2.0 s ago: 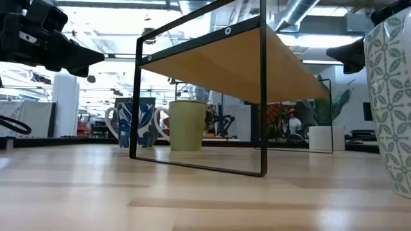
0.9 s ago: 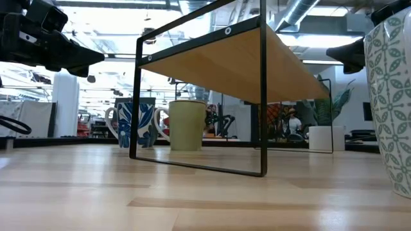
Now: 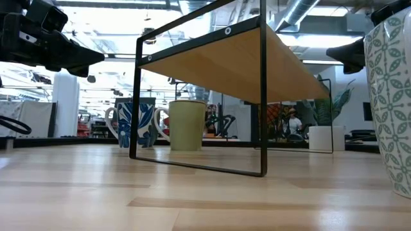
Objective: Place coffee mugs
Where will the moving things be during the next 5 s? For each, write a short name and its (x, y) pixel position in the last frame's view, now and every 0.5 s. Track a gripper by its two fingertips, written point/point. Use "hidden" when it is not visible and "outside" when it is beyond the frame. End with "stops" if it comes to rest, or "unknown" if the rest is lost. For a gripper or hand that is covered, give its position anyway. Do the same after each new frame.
robot's left gripper: (102, 57)/(102, 57) (102, 57)/(102, 57) (103, 57)/(103, 57) (102, 57)/(102, 57) (103, 54)/(103, 54) (103, 57)/(103, 57) (103, 57)/(103, 57) (103, 57)/(103, 57) (105, 45)/(105, 45) (120, 38)/(122, 33) (126, 83)/(133, 79)

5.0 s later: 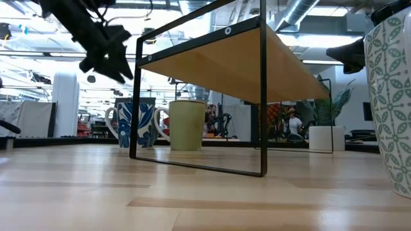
blue and white floral mug: (133, 125) (133, 125) (133, 119) (132, 105) (184, 15) (195, 13) (183, 21) stops
robot's left gripper: (126, 83)/(133, 79) (122, 99)/(131, 96) (123, 116)/(131, 113) (129, 93)/(129, 93) (179, 14)/(179, 14) (193, 8)/(193, 7) (183, 15)/(183, 15) (183, 18)/(185, 13) (190, 13)/(193, 4) outside outside

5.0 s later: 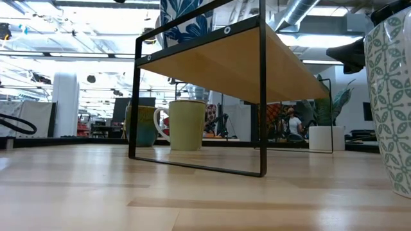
robot's right gripper: (328, 55)/(327, 56) outside outside (402, 47)/(404, 53) outside outside outside outside outside outside (408, 69)/(406, 69)

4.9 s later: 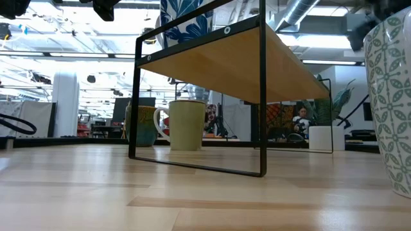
orange mug: hidden (336, 5) (298, 10) (265, 14) (256, 14) (250, 13) stops
robot's right gripper: outside outside (274, 3)/(273, 5) (267, 5)/(265, 9) outside/(254, 4) outside/(258, 0) outside (304, 31)/(303, 34) (300, 30)/(298, 32) (313, 24)/(311, 27) outside/(306, 1)

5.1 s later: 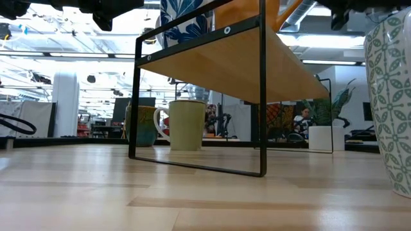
clear glass mug: hidden hidden hidden hidden hidden hidden (382, 13) (323, 15) (273, 27) hidden hidden
robot's right gripper: outside outside outside outside outside outside outside outside (258, 45)/(258, 46) (243, 63)/(244, 63) (240, 59)/(242, 62)

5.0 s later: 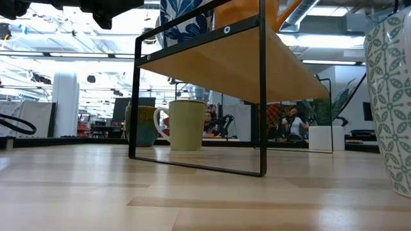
robot's left gripper: outside outside outside outside (144, 0)/outside outside (144, 0)/outside (144, 4)/outside (148, 20)/(148, 15) (154, 39)/(158, 34) (170, 92)/(176, 88)
robot's right gripper: (240, 59)/(242, 62) (230, 40)/(232, 43) (251, 32)/(251, 33) (263, 57)/(263, 57) (259, 51)/(259, 51) (254, 47)/(254, 47) (256, 39)/(256, 39) (283, 18)/(283, 19) (291, 28)/(290, 28) (291, 20)/(290, 21) (291, 24)/(290, 25)

